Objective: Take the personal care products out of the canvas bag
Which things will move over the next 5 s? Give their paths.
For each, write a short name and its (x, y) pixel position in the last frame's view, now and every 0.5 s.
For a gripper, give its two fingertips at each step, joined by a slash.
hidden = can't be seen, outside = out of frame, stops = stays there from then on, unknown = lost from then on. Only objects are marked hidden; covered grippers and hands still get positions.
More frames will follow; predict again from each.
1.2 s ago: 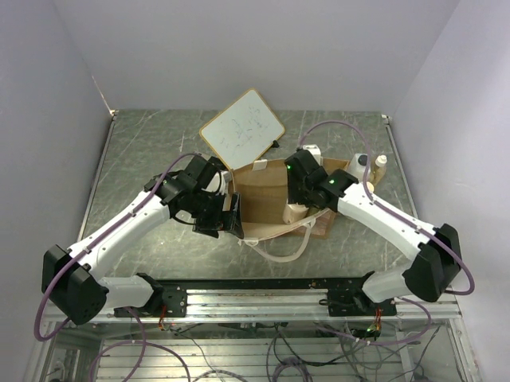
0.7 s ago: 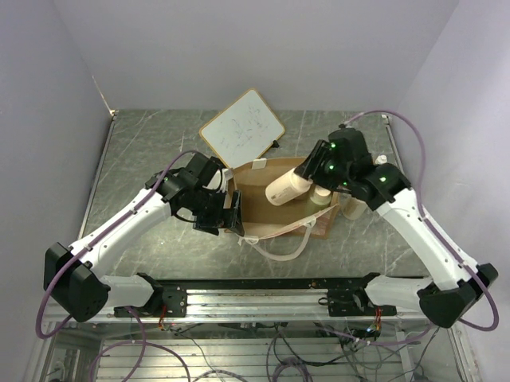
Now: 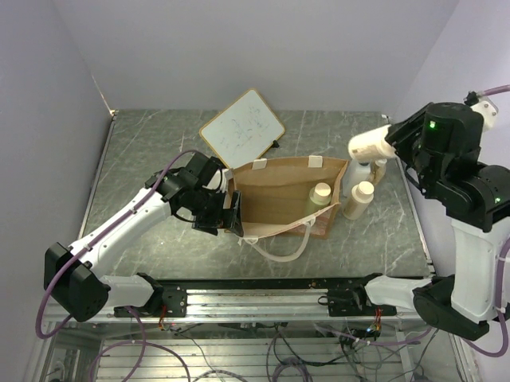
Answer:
cream bottle: (376, 143) (393, 183) (394, 201) (385, 202) (380, 202) stops
robot's right gripper: (393, 127)/(407, 140) (409, 163)/(424, 170) (403, 178)/(415, 187) (385, 187)/(397, 194) (383, 183)/(400, 193) (375, 163)/(396, 174) (307, 172)/(323, 173) (307, 211)/(329, 214) (311, 202)/(335, 206) (311, 196)/(334, 197) (312, 194)/(331, 195)

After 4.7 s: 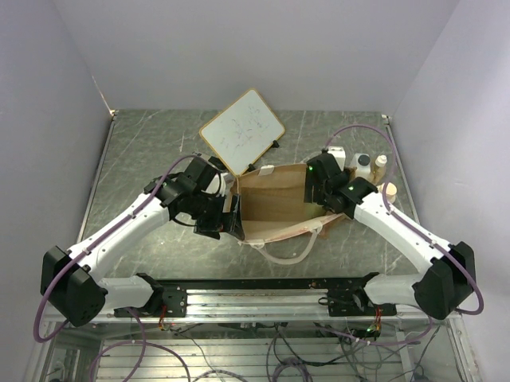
green bottle with cream cap: (316, 203) (316, 202) (310, 199) (299, 195) (306, 193) (339, 202) (367, 220) (364, 220) stops
robot's left gripper: (220, 237)/(244, 237) (219, 237)/(243, 237) (220, 235)/(244, 235) (220, 235)/(244, 235) (221, 234)/(245, 234) (221, 234)/(245, 234) (221, 234)/(245, 234) (222, 230)/(246, 230) (221, 224)/(245, 225) (216, 210)/(242, 211) (193, 160)/(223, 161)
robot's right gripper: (311, 194)/(333, 195) (311, 194)/(331, 195) (313, 194)/(326, 195) (301, 184)/(315, 185) (311, 169)/(324, 174) (384, 143)/(400, 151) (369, 203)/(384, 208) (370, 213)/(382, 221) (366, 208)/(378, 216) (360, 201)/(383, 217) (377, 151)/(411, 165)

